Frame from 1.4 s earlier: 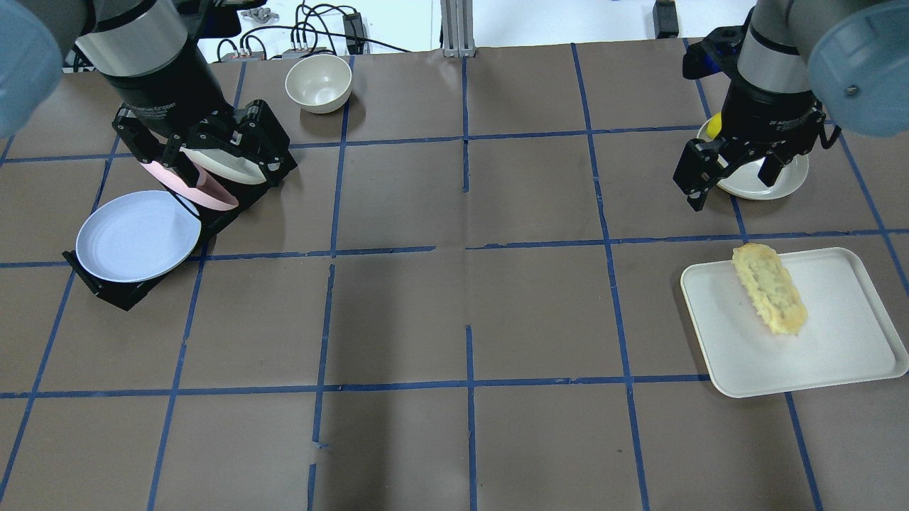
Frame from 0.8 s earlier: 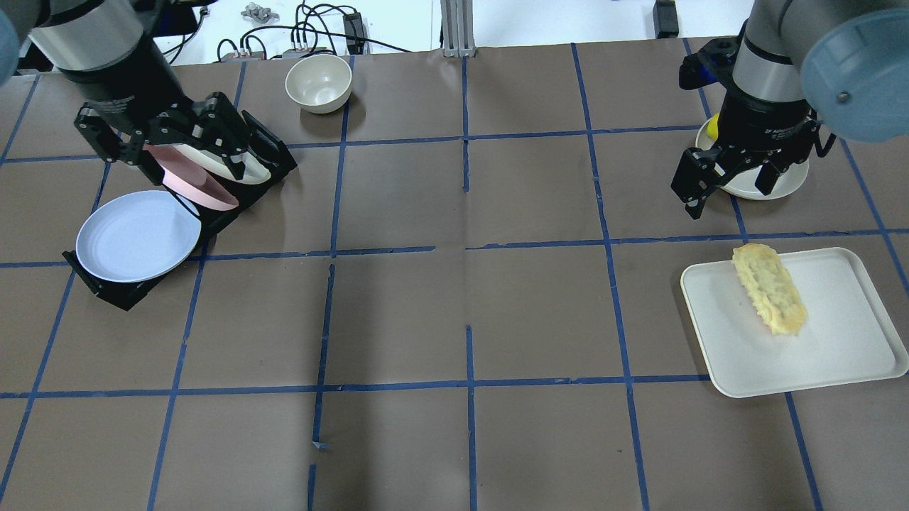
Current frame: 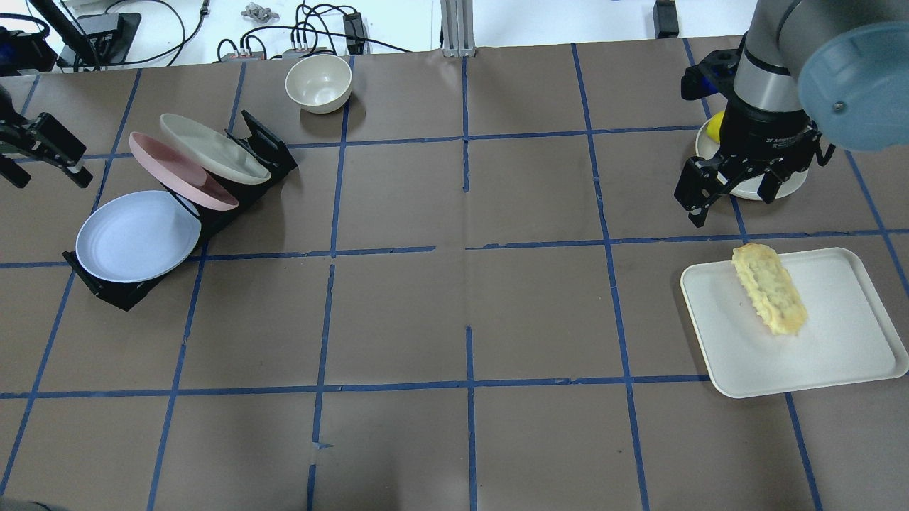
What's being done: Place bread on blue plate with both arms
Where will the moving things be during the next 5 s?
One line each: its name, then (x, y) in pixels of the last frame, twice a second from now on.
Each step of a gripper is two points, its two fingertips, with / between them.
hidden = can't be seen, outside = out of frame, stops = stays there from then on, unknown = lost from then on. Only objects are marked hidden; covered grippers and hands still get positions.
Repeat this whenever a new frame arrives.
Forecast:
blue plate: (138, 236) (138, 236) (138, 236) (138, 236) (137, 235) (134, 234) (116, 236) (117, 244) (180, 257) (297, 243) (400, 235)
robot's left gripper: (29, 183)/(87, 183) (14, 196)/(57, 198) (58, 208)/(92, 209) (81, 223)/(110, 220) (98, 230)/(109, 229) (95, 224)/(98, 224) (73, 224)/(76, 224) (47, 233)/(49, 232) (98, 253)/(102, 252) (245, 228)/(249, 228) (359, 220)/(363, 220)

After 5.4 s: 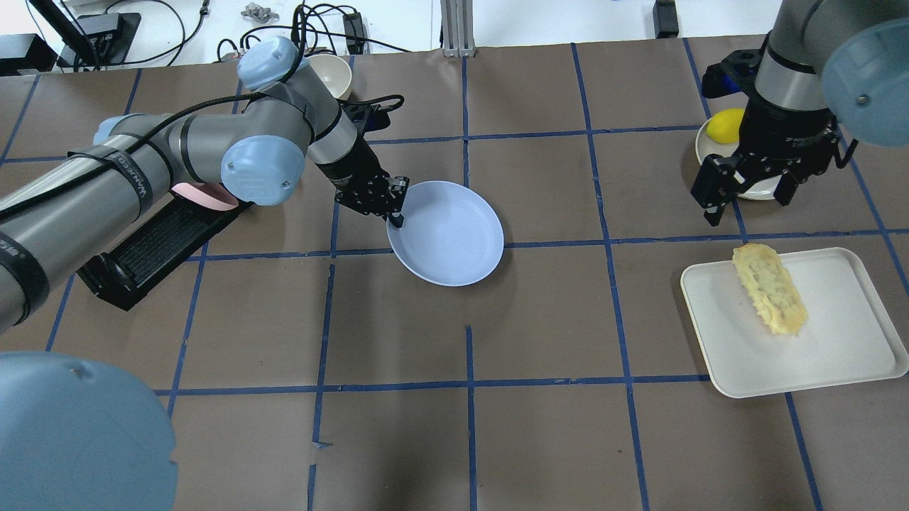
blue plate: (446, 233) (465, 237) (472, 244) stops
long yellow bread: (770, 288) (770, 288) (770, 288) (770, 288) (770, 289) (773, 292) (760, 292) (664, 268) (550, 242) (496, 238) (498, 245)
robot's left gripper: (396, 222)/(399, 221) (417, 226)/(420, 225) (419, 229)/(429, 228) (367, 213)/(409, 210) (272, 201)/(332, 201) (207, 171)/(278, 169) (194, 164)/(267, 161) (191, 157)/(264, 155) (200, 156)/(271, 152) (200, 155)/(271, 152) (203, 163)/(273, 160)
robot's right gripper: (713, 219)/(778, 201) (779, 234)/(838, 219) (793, 266)/(845, 251) (761, 291)/(808, 277) (750, 299)/(796, 284) (745, 297)/(784, 284) (761, 298)/(783, 291) (697, 275)/(705, 274) (539, 232)/(546, 231) (479, 235)/(487, 233) (467, 235)/(510, 225)

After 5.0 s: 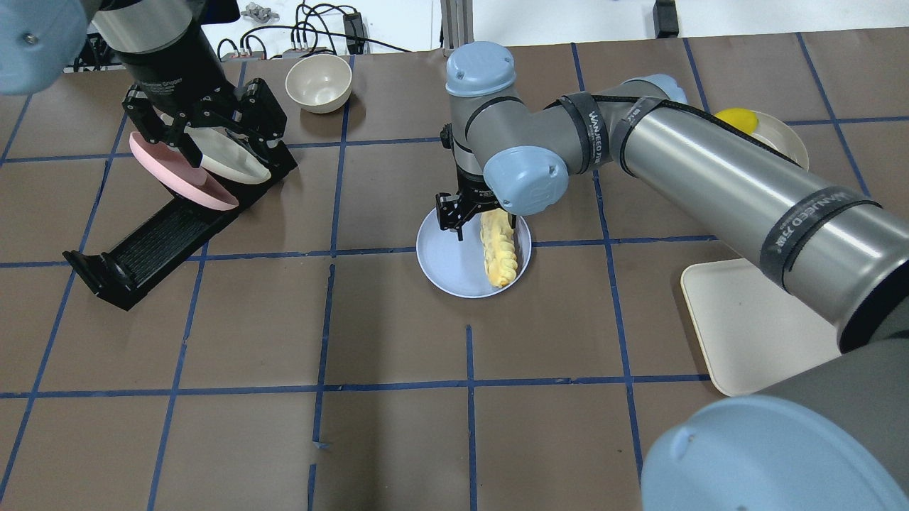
robot's right gripper: (467, 235)/(510, 225) (492, 206)/(543, 197) (556, 171)/(612, 165) (632, 165)/(699, 160) (643, 200)/(713, 194) (644, 208)/(716, 204) (625, 205)/(696, 204) (622, 208)/(692, 206) (624, 208)/(694, 205) (626, 210)/(696, 204) (636, 211)/(707, 203)

